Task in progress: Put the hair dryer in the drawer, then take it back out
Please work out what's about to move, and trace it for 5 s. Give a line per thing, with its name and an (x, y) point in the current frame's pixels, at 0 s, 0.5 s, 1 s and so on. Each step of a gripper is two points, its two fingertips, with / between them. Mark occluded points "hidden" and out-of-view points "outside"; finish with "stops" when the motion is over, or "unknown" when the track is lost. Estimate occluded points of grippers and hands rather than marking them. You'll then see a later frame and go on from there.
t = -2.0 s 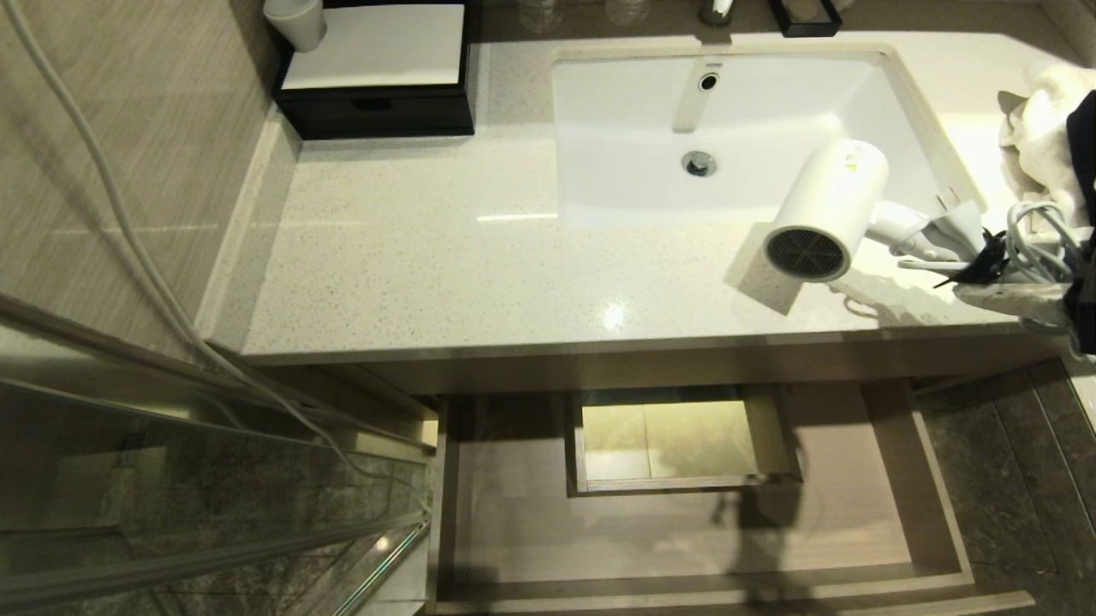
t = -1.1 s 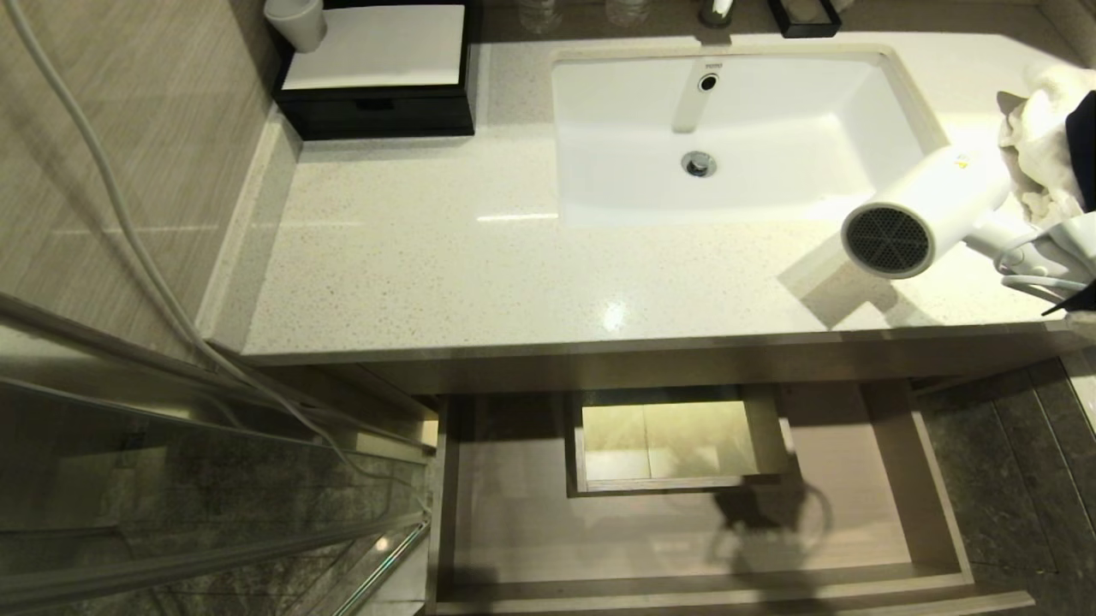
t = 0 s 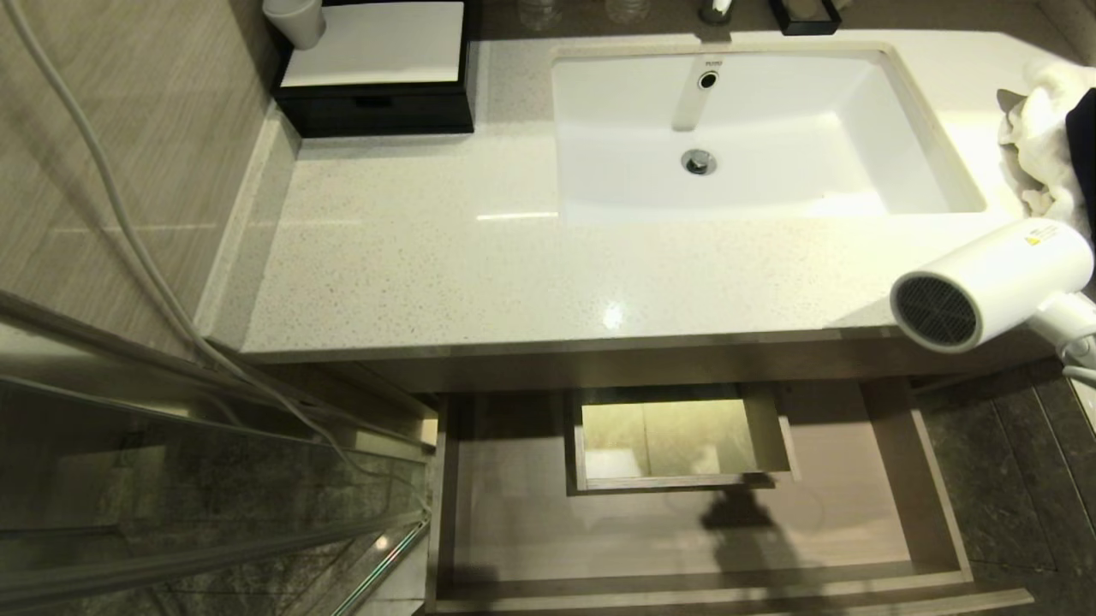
white hair dryer: (1012, 293) (1027, 299) (1030, 301) (1031, 303) (1030, 309) (1033, 297) (1029, 305) (1024, 316) (1020, 324) (1013, 335) (1007, 346)
wooden drawer: (694, 503) (687, 469) (681, 429) (674, 388) (669, 354) (664, 334) (664, 328) (668, 323) (674, 319) (688, 323) (703, 328)

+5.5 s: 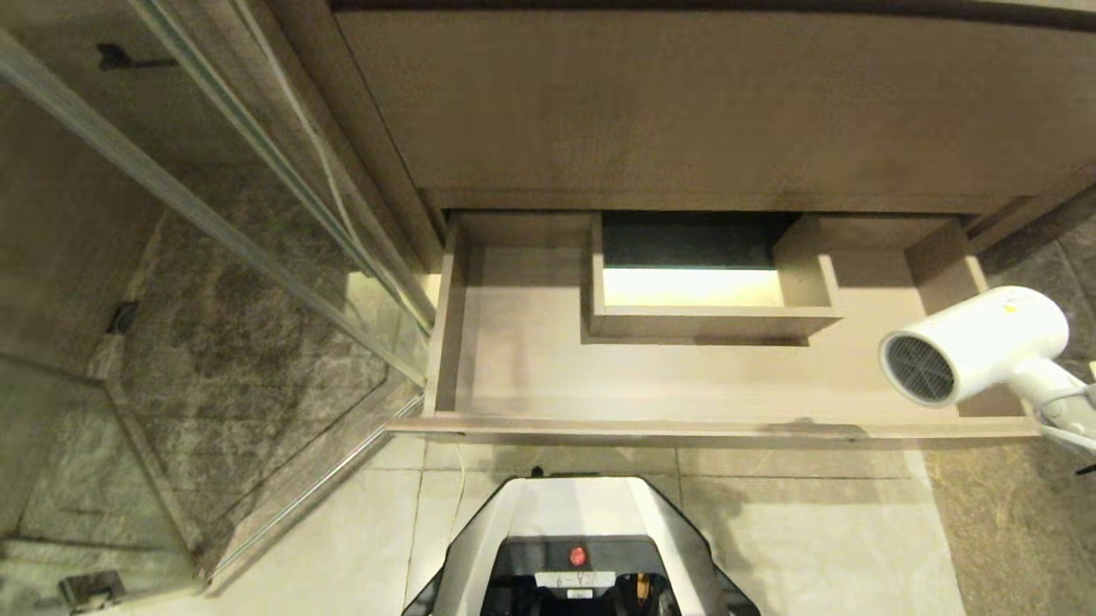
white hair dryer: (1000, 358) (995, 364) (990, 370) (993, 370) (996, 371) (993, 374) (989, 381) (986, 386) (983, 391) (980, 397) (978, 401)
wooden drawer: (719, 334) (771, 379) (822, 424) (746, 396) (669, 368) (655, 368) (654, 368) (655, 366) (656, 365) (658, 363) (664, 379)
robot's right gripper: outside outside outside outside outside outside outside outside (1094, 501)/outside (1092, 506)/outside (1088, 509)/outside

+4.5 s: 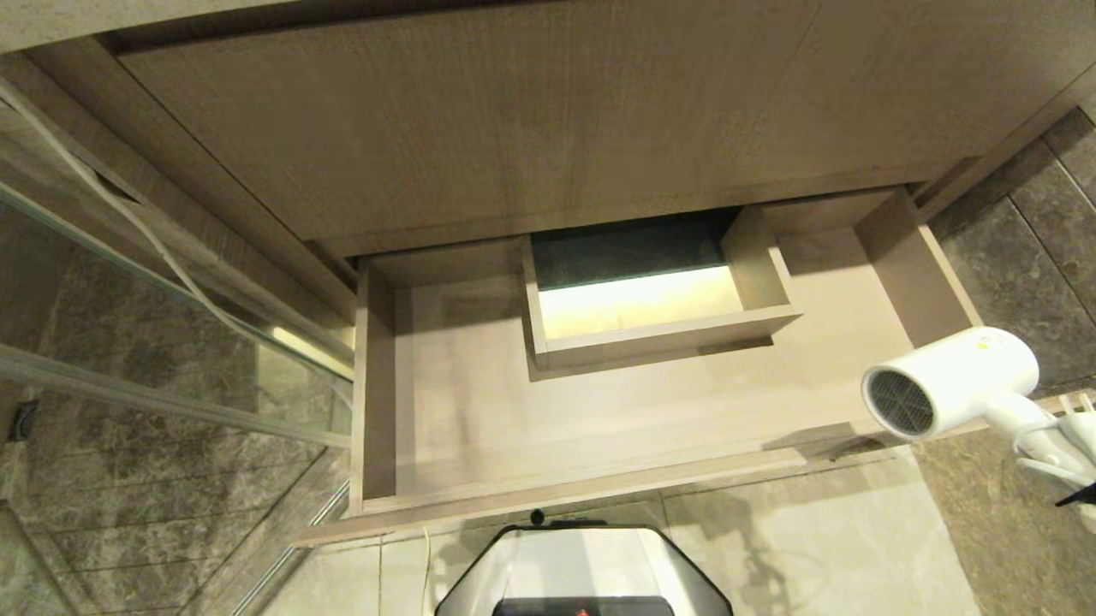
white hair dryer: (980, 397) (978, 402) (977, 388) (967, 349) (945, 296) (917, 280) (897, 297) (878, 314) stops
wooden drawer: (658, 363) (664, 380) (666, 390) stops
robot's right gripper: (1091, 507)/outside (1088, 510)/outside (1084, 488)/outside (1055, 423)/outside (992, 333)/(1032, 321) (946, 310)/(981, 299) (903, 322)/(933, 312) (898, 333)/(948, 317) (934, 330)/(978, 317) (992, 300)/(994, 299) (1051, 458)/(1054, 458)

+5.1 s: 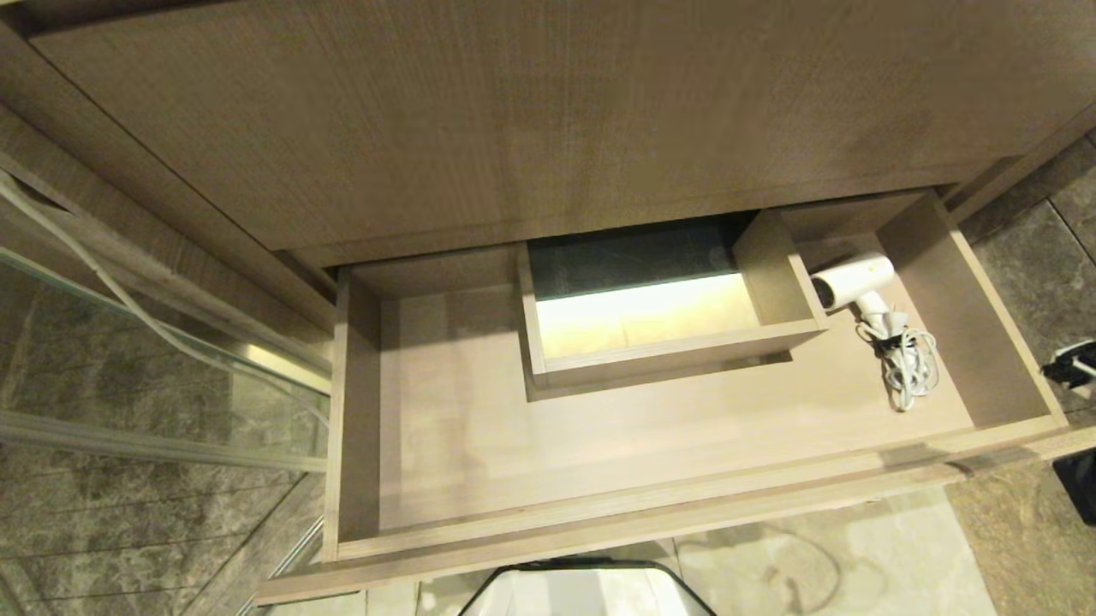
wooden drawer: (666, 392) (666, 392) (666, 392) (659, 342) (651, 285) (647, 253) stops
robot's right gripper: (1051, 473)/(1054, 472) (1019, 486)/(1021, 486) (982, 473)/(984, 472) (988, 317)/(990, 316) (1009, 325)/(1012, 325) (1068, 367)/(1071, 366) outside outside outside outside outside

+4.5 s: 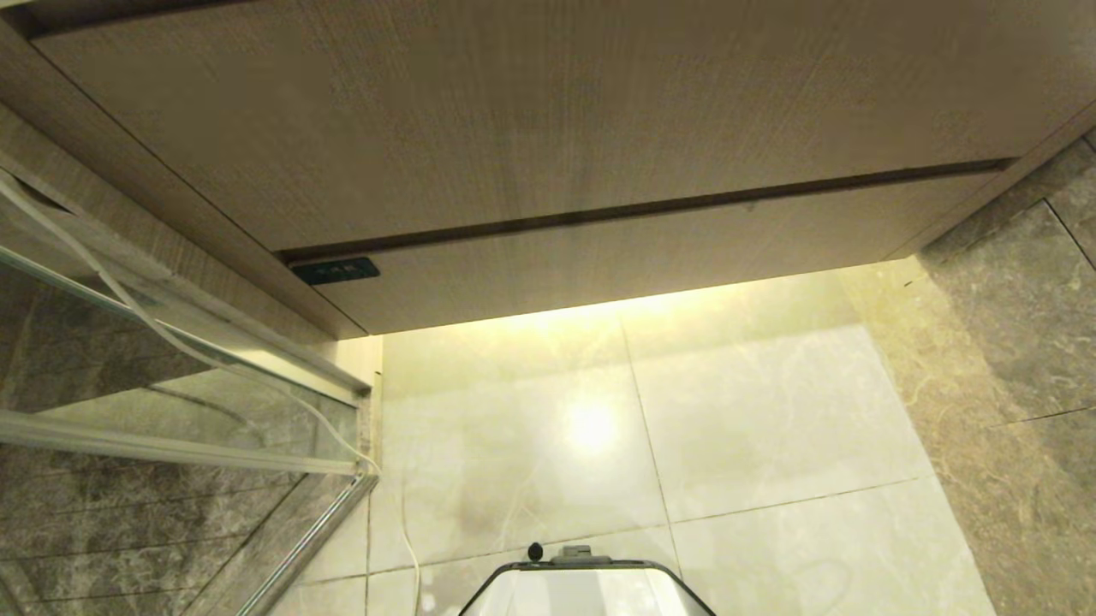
robot's right gripper: outside outside outside outside outside outside outside outside (1064, 330)/(1091, 327) (1037, 354)/outside (886, 319)/(945, 243)

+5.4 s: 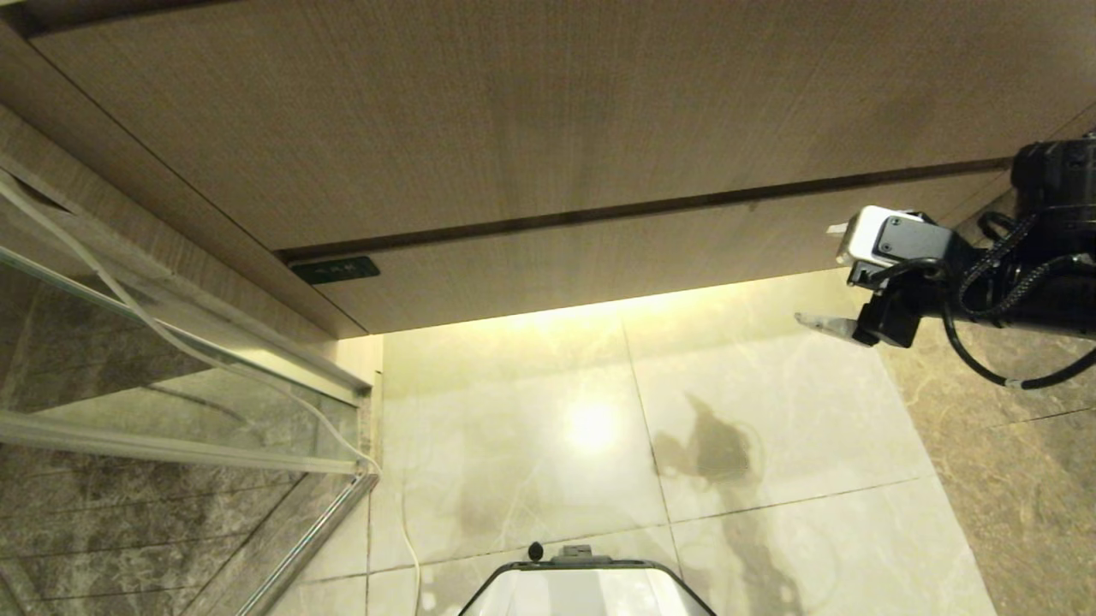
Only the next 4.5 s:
robot's right gripper: (798, 315)/(829, 232) (758, 291)/(774, 208) (739, 277)/(755, 199) (731, 281)/(745, 207) (726, 269)/(743, 197) (724, 269)/(743, 199) (732, 282)/(750, 214) (742, 300)/(762, 234) (749, 293)/(772, 225) (750, 265)/(779, 191)

